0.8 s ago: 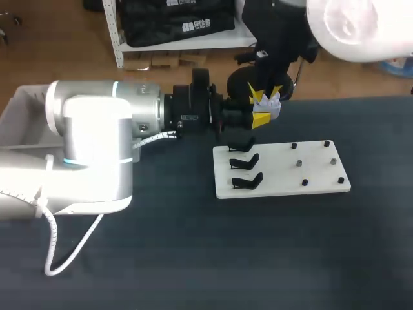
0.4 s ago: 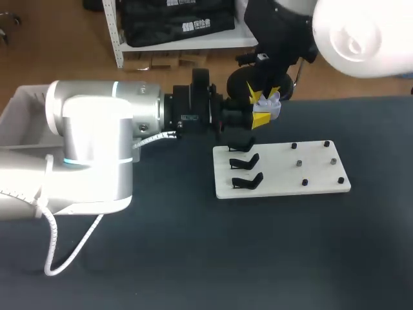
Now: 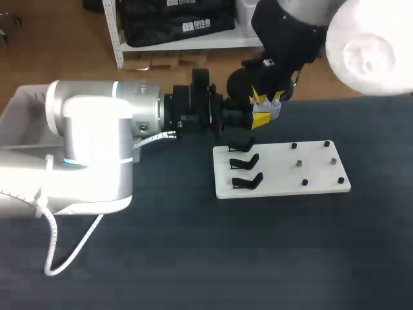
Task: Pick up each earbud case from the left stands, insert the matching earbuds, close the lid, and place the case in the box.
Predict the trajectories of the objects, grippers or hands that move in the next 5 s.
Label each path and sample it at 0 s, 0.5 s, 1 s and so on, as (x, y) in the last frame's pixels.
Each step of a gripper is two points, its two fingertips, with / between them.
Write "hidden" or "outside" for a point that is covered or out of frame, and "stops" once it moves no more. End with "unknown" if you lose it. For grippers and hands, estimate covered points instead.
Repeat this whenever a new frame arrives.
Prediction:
robot's right gripper: (262, 101)/(270, 99) (264, 102)/(272, 100) (265, 103)/(272, 101) (264, 102)/(271, 101) (262, 104)/(269, 103) (261, 106)/(268, 104) (261, 105)/(268, 103) (262, 107)/(269, 104) (259, 107)/(270, 103) (256, 98)/(269, 94) (263, 76)/(276, 75)

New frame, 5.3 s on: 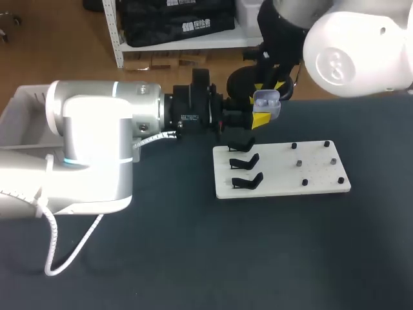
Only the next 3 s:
lavender earbud case: (267, 105) (237, 95) (208, 84) (178, 74) (145, 92) (112, 111) (125, 127)
robot's left gripper: (267, 108)/(268, 115) (267, 108)/(268, 116) (260, 102)/(262, 109) (178, 74)/(181, 81) (102, 90)/(106, 95) (109, 111)/(113, 116) (105, 94)/(117, 114)
robot's right gripper: (261, 89)/(273, 88) (263, 96)/(278, 95) (289, 78)/(320, 84) (293, 80)/(337, 90) stops

